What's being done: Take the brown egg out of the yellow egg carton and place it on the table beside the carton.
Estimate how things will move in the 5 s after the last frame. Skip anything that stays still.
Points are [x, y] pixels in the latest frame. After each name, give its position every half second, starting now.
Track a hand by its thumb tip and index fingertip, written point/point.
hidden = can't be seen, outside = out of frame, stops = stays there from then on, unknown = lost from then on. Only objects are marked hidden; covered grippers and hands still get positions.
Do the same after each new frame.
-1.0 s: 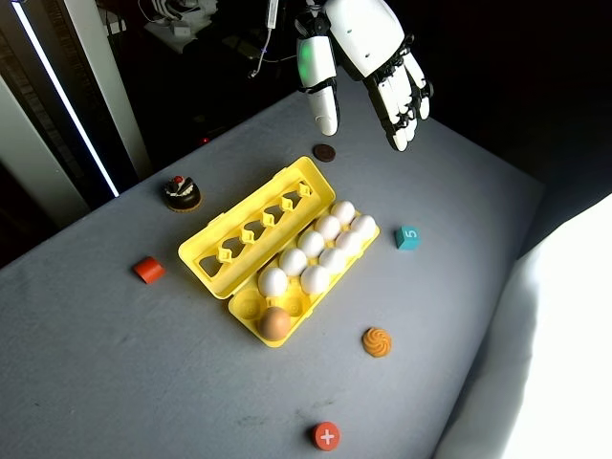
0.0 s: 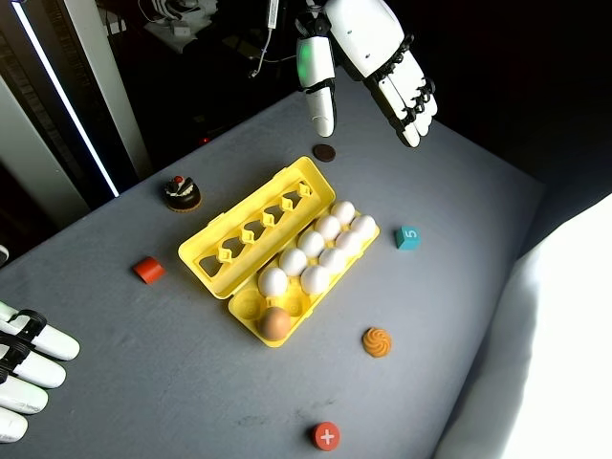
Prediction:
left robot hand: [4, 254]/[74, 350] [56, 263]/[121, 348] [108, 271]/[167, 345] [167, 294]/[227, 349] [221, 303]/[279, 351] [254, 307]/[306, 326] [258, 310]/[304, 320] [258, 315]/[296, 325] [260, 319]/[295, 327] [265, 324]/[298, 332] [264, 324]/[297, 332]

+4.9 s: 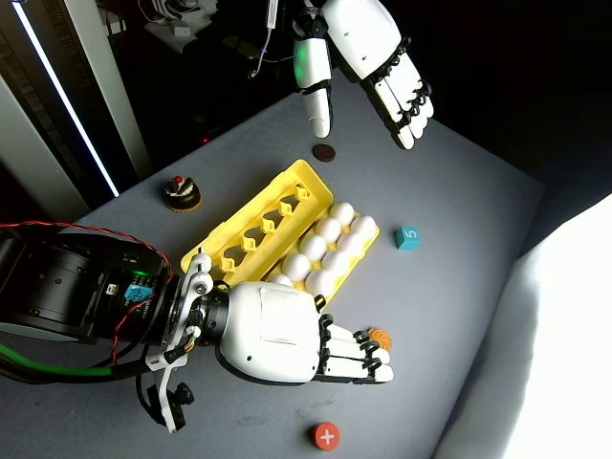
left robot hand: [265, 324]/[298, 332] [259, 324]/[294, 331] [233, 351]/[269, 358] [213, 384]/[249, 392] [214, 393]/[250, 401] [221, 387]/[258, 396] [230, 379]/[266, 388] [239, 371]/[275, 380] [240, 361]/[280, 370] [226, 314]/[276, 327] [182, 267]/[245, 290]

